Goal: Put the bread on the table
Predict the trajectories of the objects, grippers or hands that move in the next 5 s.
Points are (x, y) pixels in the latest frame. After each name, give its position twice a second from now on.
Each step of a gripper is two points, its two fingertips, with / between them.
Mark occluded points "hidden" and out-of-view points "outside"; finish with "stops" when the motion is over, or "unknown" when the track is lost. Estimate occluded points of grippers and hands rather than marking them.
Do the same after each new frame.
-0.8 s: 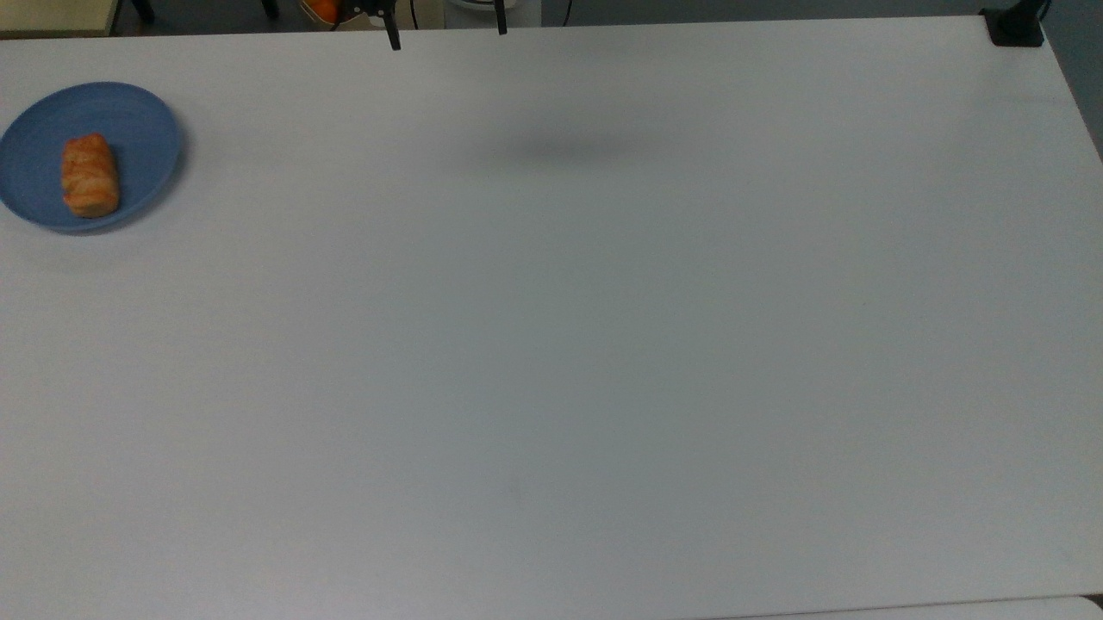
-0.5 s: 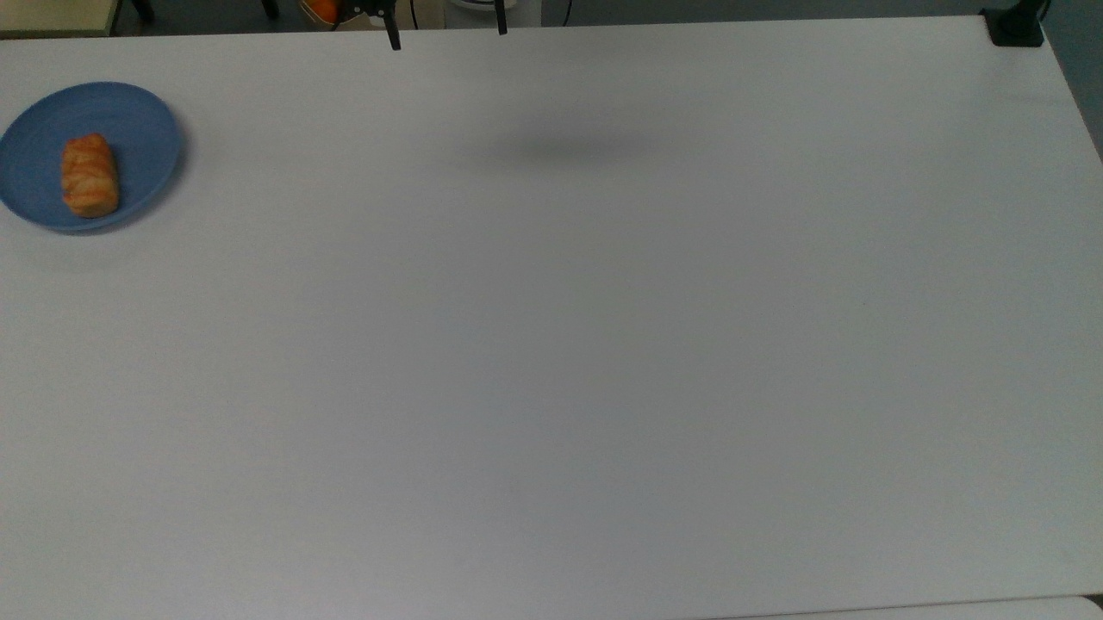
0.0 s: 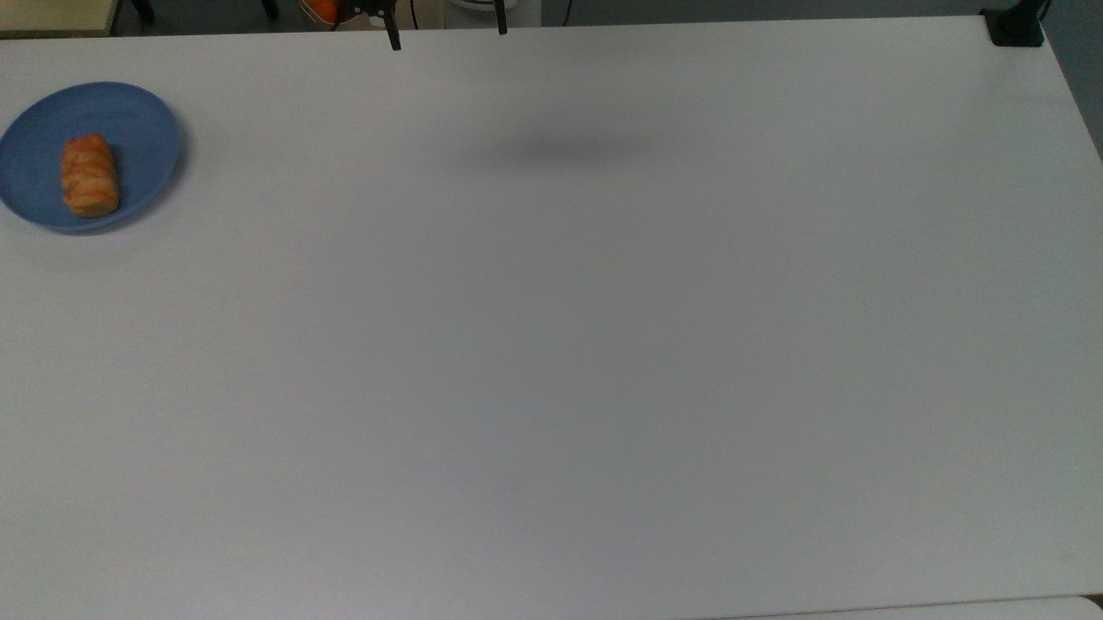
golden bread roll: (90, 176) (90, 176) (90, 176) (90, 176) (90, 176) (90, 176) (90, 176) (90, 176) (89, 176) (77, 175) (64, 160)
gripper: (398, 45)/(494, 30) (401, 40)/(494, 21) (363, 26)/outside (255, 12)/outside (89, 36)/(181, 16) (38, 94)/(128, 86) (36, 142)/(120, 138) (38, 161)/(118, 160) (73, 174)/(122, 172) (78, 174)/(103, 174) (54, 154)/(82, 153)

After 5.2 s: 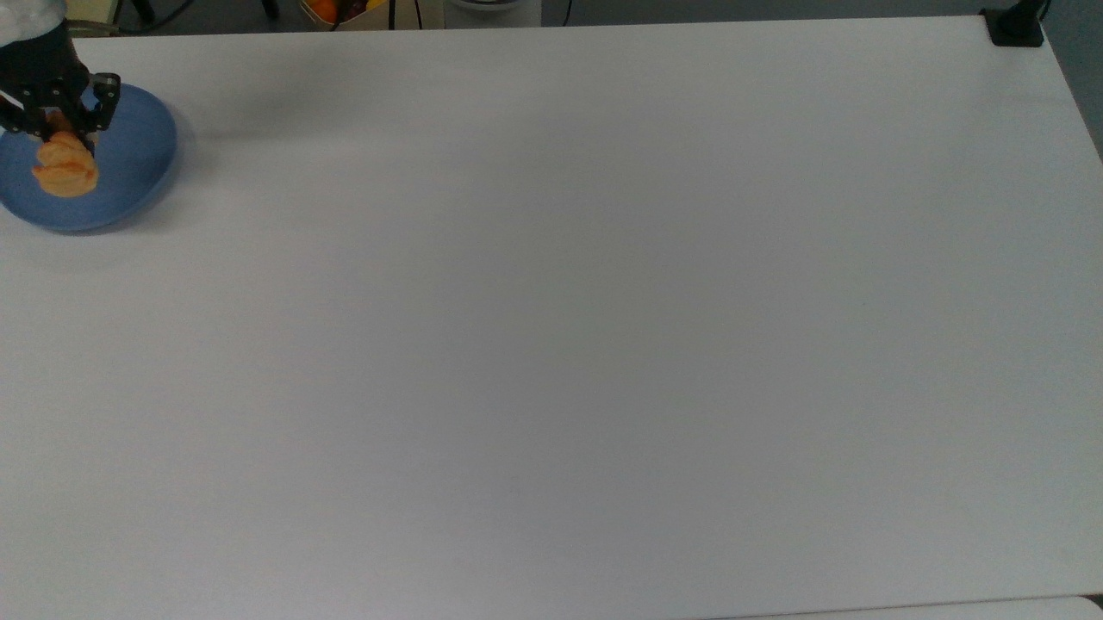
golden bread roll: (62, 153) (168, 211) (321, 291) (422, 356) (458, 384) (463, 389) stops
gripper: (63, 155)/(92, 154) (166, 216)/(199, 215) (324, 290)/(358, 287) (410, 357)/(442, 353) (444, 381)/(474, 377) (446, 388)/(480, 383) (419, 386)/(496, 374) (380, 294)/(468, 285) (353, 85)/(450, 89) outside outside

